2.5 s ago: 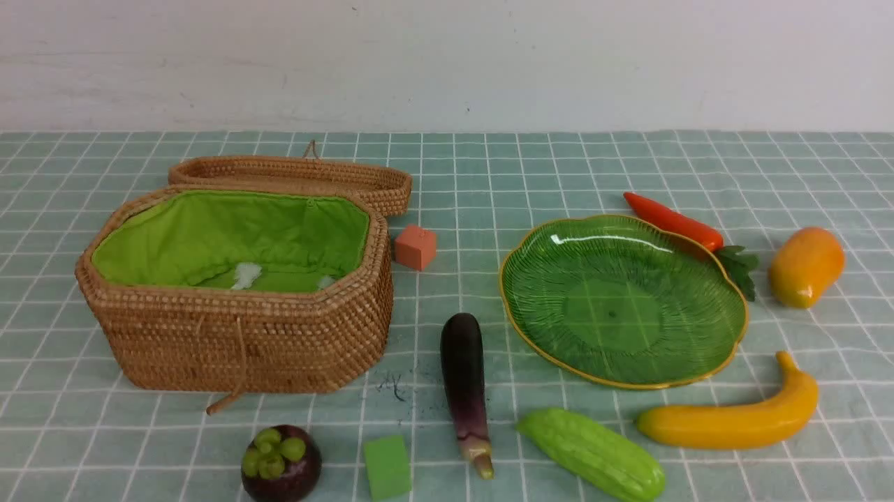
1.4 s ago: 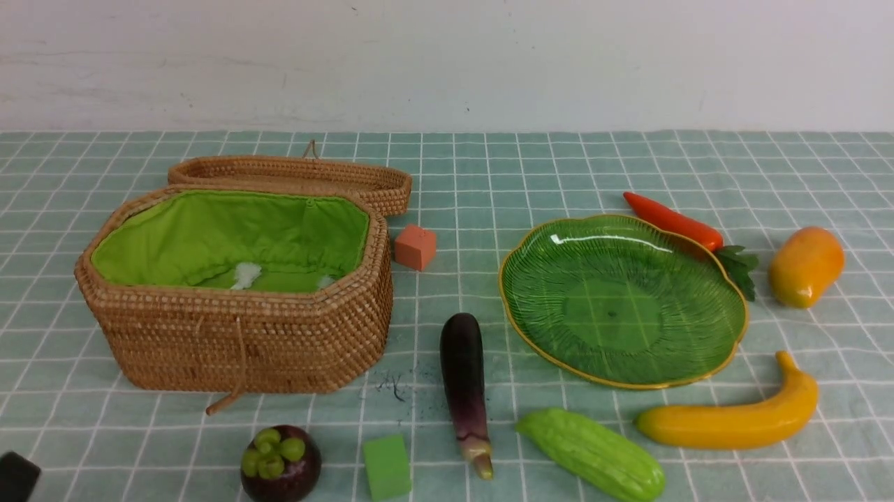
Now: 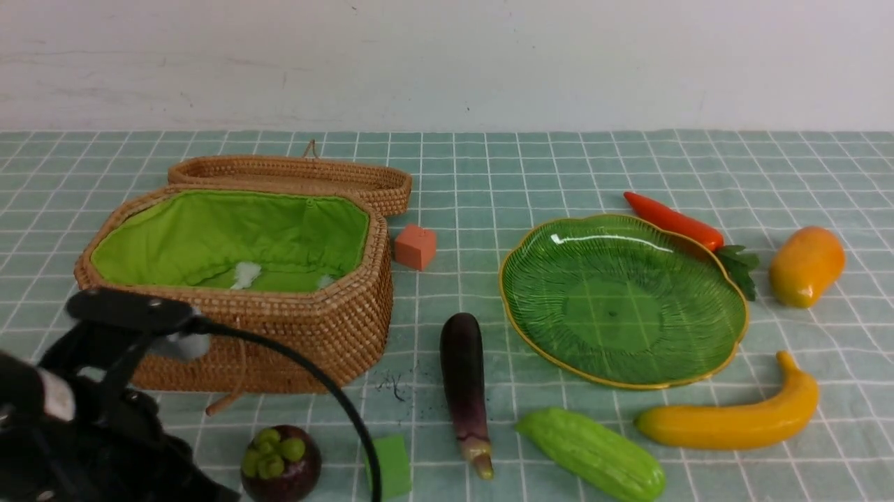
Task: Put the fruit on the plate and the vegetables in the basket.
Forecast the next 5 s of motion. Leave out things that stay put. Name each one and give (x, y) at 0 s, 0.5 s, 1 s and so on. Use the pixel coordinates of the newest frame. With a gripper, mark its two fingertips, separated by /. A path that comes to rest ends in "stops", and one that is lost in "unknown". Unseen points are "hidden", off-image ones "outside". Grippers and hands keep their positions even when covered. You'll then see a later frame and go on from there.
dark purple mangosteen: (281, 463) (271, 467) (262, 471) (327, 447) (442, 404) (557, 362) (603, 344) stops
purple eggplant: (465, 390) (465, 390) (465, 390) (465, 390) (465, 390) (465, 390) (463, 390) (455, 390) (447, 390) (368, 339) (289, 287)
robot's left gripper: outside (261, 424)/(315, 455) (265, 452)/(312, 484) (333, 413)/(384, 448) (587, 294)/(640, 317) (585, 299)/(648, 330) (496, 312)/(496, 312) (435, 371)/(491, 391) (430, 379)/(468, 392) (293, 174)/(314, 219) (224, 185)/(232, 227)

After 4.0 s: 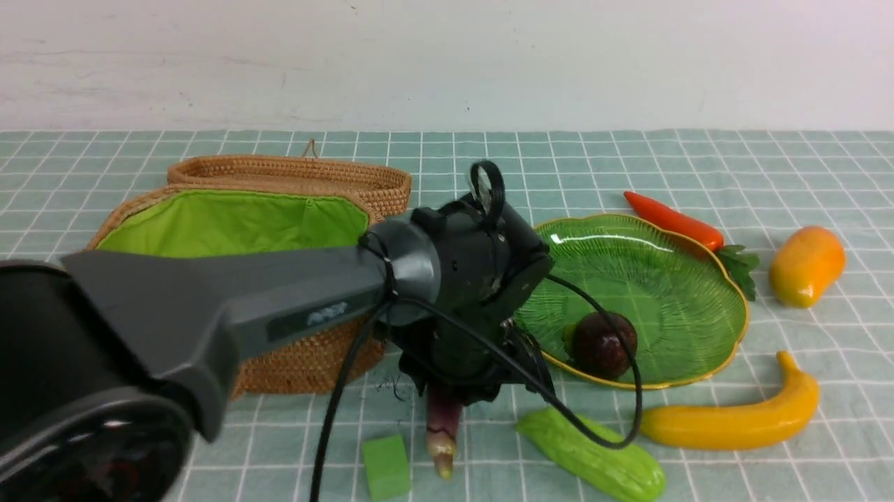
purple eggplant: (447, 390) (368, 339) (289, 287) (260, 277) (263, 284) stops
green bitter gourd: (592, 452) (592, 452) (592, 452) (592, 452) (592, 452) (592, 452) (586, 452) (530, 415) (324, 296) hidden hidden
robot's left gripper: (430, 379)/(468, 392) (293, 174)/(314, 219) (224, 185)/(232, 227) (268, 180)/(304, 213) (364, 201)/(364, 201) (142, 455)/(142, 455) (129, 460)/(129, 460) (81, 447)/(81, 447) outside (46, 386)/(46, 386) (133, 466)/(133, 466)
robot's right gripper: outside outside outside outside (878, 395)/outside (641, 458)/(666, 430) (572, 489)/(605, 442) (508, 402)/(540, 364) (224, 187)/(259, 143) (327, 176)/(369, 132) (753, 148)/(756, 147)

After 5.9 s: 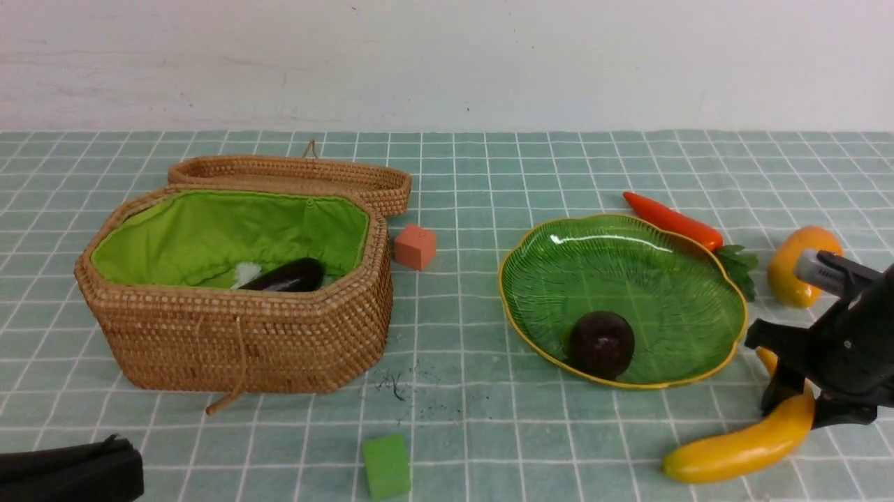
yellow banana: (754, 435) (721, 354) (684, 293) (658, 303) (658, 303) (658, 303) (658, 303) (658, 303) (658, 303) (661, 303) (673, 304)
orange mango: (807, 266) (807, 266) (807, 266) (807, 266) (809, 259) (819, 257) (674, 231) (590, 242) (587, 246) (591, 269) (607, 278)
robot's left gripper: (134, 467)/(134, 467) (133, 429)/(133, 429) (147, 399)/(147, 399) (138, 387)/(138, 387) (135, 383)/(135, 383) (136, 395)/(136, 395) (112, 367)/(112, 367) (108, 374)/(109, 374) (108, 379)/(109, 379) (109, 369)/(110, 369) (108, 360)/(108, 360)
robot's right gripper: (760, 406)/(798, 423) (757, 254)/(791, 251) (665, 252)/(690, 247) (743, 208)/(804, 215) (775, 257)/(834, 278) (780, 264)/(830, 274) (656, 212)/(705, 210) (552, 269)/(594, 260) (558, 266)/(600, 253) (607, 202)/(661, 190) (664, 195)/(700, 187)

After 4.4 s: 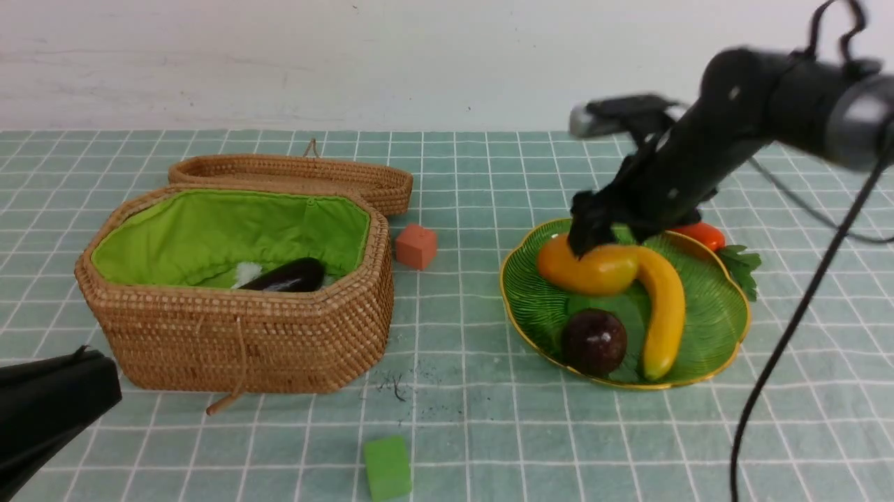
orange mango: (587, 266) (606, 278) stops
orange carrot with green leaves: (690, 233) (690, 233) (690, 233) (701, 230) (543, 244) (385, 258) (258, 270) (258, 274) stops
robot's left gripper: (108, 375)/(109, 376) (108, 360)/(108, 360) (107, 359)/(108, 360) (116, 369)/(117, 370) (61, 384)/(63, 384) outside (17, 331)/(19, 331) (10, 432)/(11, 433) (42, 501)/outside outside outside
robot's right gripper: (574, 249)/(630, 234) (672, 184)/(709, 176) (659, 215)/(694, 206) (670, 230)/(692, 223) (545, 86)/(563, 80) (172, 165)/(199, 133) (312, 175)/(358, 154) (657, 182)/(658, 182) outside outside outside

